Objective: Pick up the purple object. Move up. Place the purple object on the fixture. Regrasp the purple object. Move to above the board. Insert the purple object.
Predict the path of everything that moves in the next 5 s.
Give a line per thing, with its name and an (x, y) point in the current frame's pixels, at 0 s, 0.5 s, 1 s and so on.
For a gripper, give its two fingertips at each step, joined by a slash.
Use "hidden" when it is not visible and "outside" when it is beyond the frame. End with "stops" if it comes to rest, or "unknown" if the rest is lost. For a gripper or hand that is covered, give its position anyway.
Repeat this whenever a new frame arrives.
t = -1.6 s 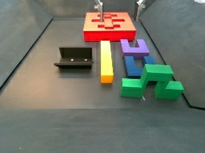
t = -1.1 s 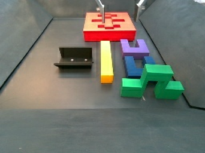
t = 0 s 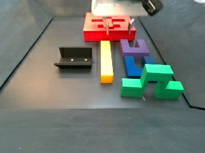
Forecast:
purple U-shaped block: (135, 49) (135, 49) (135, 49) (135, 49) (135, 49) (135, 48) (134, 47) (134, 46) (133, 44) (128, 40) (123, 36)
gripper: (107, 32)/(127, 32) (112, 37)/(131, 37) (112, 42)/(131, 41) (113, 44)/(132, 43) (114, 45)/(133, 44) (118, 44)/(127, 43) (118, 43)/(126, 42) (117, 42)/(126, 42) (118, 36)/(127, 36) (115, 29)/(124, 29) (106, 30)/(116, 30)

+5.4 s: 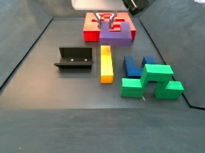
purple U-shaped block: (116, 34) (109, 30) (100, 27) (94, 24) (89, 21) (83, 23) (78, 30) (73, 39) (72, 44) (72, 48) (72, 50)
gripper: (99, 27)/(109, 28) (92, 24)/(103, 23) (85, 19)/(95, 19) (79, 13)/(90, 14) (72, 6)/(83, 7) (67, 11)/(78, 12) (61, 14)/(73, 15) (57, 26)/(68, 28) (56, 34)/(66, 35) (57, 39)/(67, 40) (50, 38)/(73, 41)

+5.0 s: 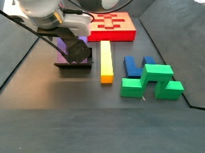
gripper: (50, 38)/(73, 41) (47, 35)/(70, 37) (46, 35)/(68, 37) (43, 35)/(66, 37) (43, 36)/(66, 38) (47, 36)/(70, 37) (48, 38)/(71, 38) (45, 43)/(68, 44) (46, 45)/(69, 46) (51, 44)/(65, 45) (54, 44)/(64, 45)

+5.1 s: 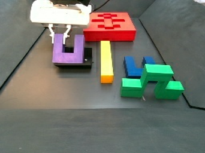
purple U-shaped block: (69, 49) (68, 48) (69, 49) (58, 6) hidden hidden hidden hidden hidden (111, 1) (106, 4)
gripper: (54, 44)/(64, 44) (53, 42)/(63, 43) (53, 42)/(63, 43) (39, 0)/(53, 1) outside outside outside outside outside outside outside

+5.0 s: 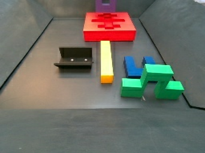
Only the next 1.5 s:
purple U-shaped block: (106, 4) (109, 7) (108, 8) (108, 10)
gripper: outside (98, 1)/(105, 1) (96, 1)/(103, 1) (97, 5)/(104, 5)

